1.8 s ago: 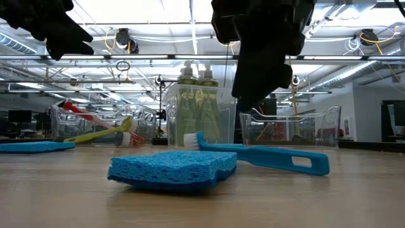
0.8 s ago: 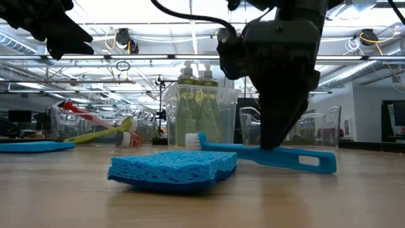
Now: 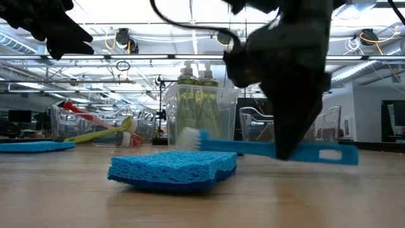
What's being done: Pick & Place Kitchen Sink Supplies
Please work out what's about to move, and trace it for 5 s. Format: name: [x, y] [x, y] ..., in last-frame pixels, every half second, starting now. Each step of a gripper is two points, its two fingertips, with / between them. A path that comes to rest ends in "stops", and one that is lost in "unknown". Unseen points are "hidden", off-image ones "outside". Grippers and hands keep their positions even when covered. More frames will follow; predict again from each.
blue dish brush: [268, 149] [215, 49] hidden hidden hidden hidden hidden hidden hidden hidden [102, 74]
robot's left gripper: [97, 53]/[94, 40] [99, 28]/[91, 7] outside outside outside outside outside outside [126, 32]/[127, 31] [107, 70]/[107, 70] [103, 89]/[103, 89]
robot's right gripper: [279, 155]/[280, 155] [218, 57]/[218, 58] outside outside outside outside outside outside outside outside outside

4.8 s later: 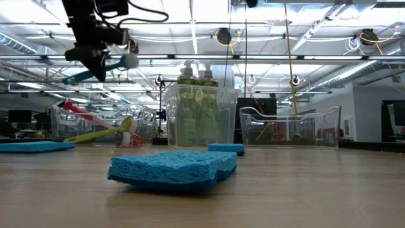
blue dish brush: [101, 70] [102, 81] [102, 90] [101, 100] [103, 113] [107, 121] [111, 126] [116, 129] stops
robot's left gripper: [105, 83]/[105, 84] [104, 98]/[104, 98] [104, 103]/[103, 103] [102, 114]/[102, 115] [102, 123]/[101, 124] [102, 123]/[98, 124] [103, 105]/[97, 111] [111, 70]/[112, 73] [94, 75]/[104, 68] [63, 87]/[83, 83] [55, 98]/[77, 99]
robot's right gripper: outside outside outside outside/[288, 12] outside/[288, 12] outside/[288, 12] outside/[288, 12] outside/[288, 13] outside/[288, 13] outside/[288, 12] outside/[289, 8]

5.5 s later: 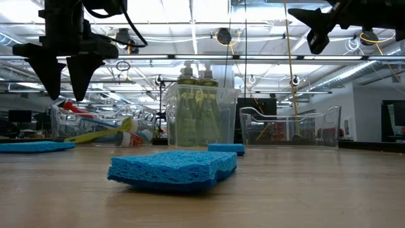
blue sponge: [35, 147] [35, 147] [35, 147] [44, 147] [59, 146] [69, 137] [148, 61] hidden hidden [249, 3] [245, 4]
robot's left gripper: [52, 98]/[75, 99] [33, 112]/[59, 116] [34, 136]/[62, 139] [43, 156]/[68, 161] [65, 158]/[67, 158] [74, 148]/[74, 148] [160, 61]/[161, 61] outside outside outside outside
robot's right gripper: outside/[288, 11] outside/[288, 11] outside outside outside outside outside outside outside outside outside

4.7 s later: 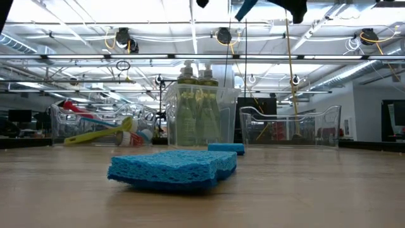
blue sponge: [249, 3] [242, 5] [238, 8] [240, 11] [244, 16] [264, 30] [275, 51] [273, 78] [272, 97] [267, 106] [261, 114]
robot's left gripper: outside outside outside [246, 1]/[246, 1] [244, 1]/outside [235, 6]/[249, 1] [231, 1]/outside [226, 10]/[235, 4] [215, 6]/outside [180, 6]/outside [150, 6]/outside
robot's right gripper: outside outside/[259, 0] outside/[250, 9] [247, 0]/[248, 4] [255, 5]/[255, 5] [284, 11]/[284, 12] [281, 44]/[281, 44] [275, 68]/[275, 68] [271, 87]/[271, 87] [269, 97]/[269, 97] [261, 103]/[261, 103]

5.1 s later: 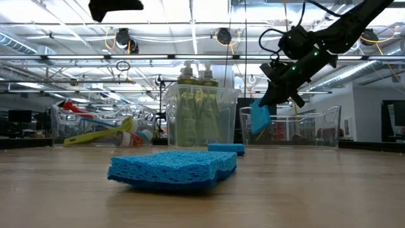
blue sponge: [260, 116] [255, 124] [254, 124] [259, 128] [258, 129] [258, 134] [259, 143] stops
robot's left gripper: [146, 5]/outside [136, 13]/outside [136, 14]/outside [135, 13]/outside [132, 9]/outside [132, 9]/outside [132, 10]/outside [130, 15]/outside [132, 28]/[132, 8] [144, 28]/[144, 5] [144, 17]/outside
robot's right gripper: [260, 104]/[260, 104] [256, 111]/[256, 111] [254, 112]/[256, 113] [253, 111]/[258, 115] [252, 110]/[259, 117] [255, 107]/[263, 113] [255, 88]/[261, 97] [258, 51]/[259, 65] [267, 17]/[262, 37] [280, 9]/[274, 35] [337, 17]/[327, 49]

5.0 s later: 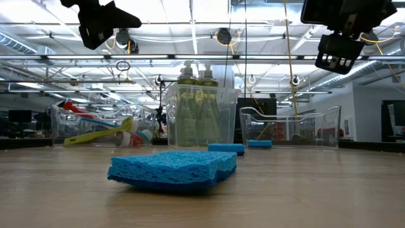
blue sponge: [173, 170] [173, 170] [173, 170] [173, 170] [173, 170] [173, 170] [173, 170] [173, 170] [206, 147] [261, 108] [308, 18]
robot's left gripper: [144, 17]/outside [154, 40]/[155, 1] [153, 81]/[172, 32] [195, 85]/[218, 41] [175, 92]/[206, 49] [146, 95]/[181, 65] [168, 98]/[200, 72] [150, 164]/[193, 142] [169, 170]/[175, 167] [242, 111]/[243, 111] [290, 25]/[290, 24]
robot's right gripper: [337, 17]/[327, 49] [329, 9]/[315, 38] outside/[317, 4] outside/[328, 9] outside outside outside outside outside/[320, 4] outside/[321, 4] outside/[320, 4]

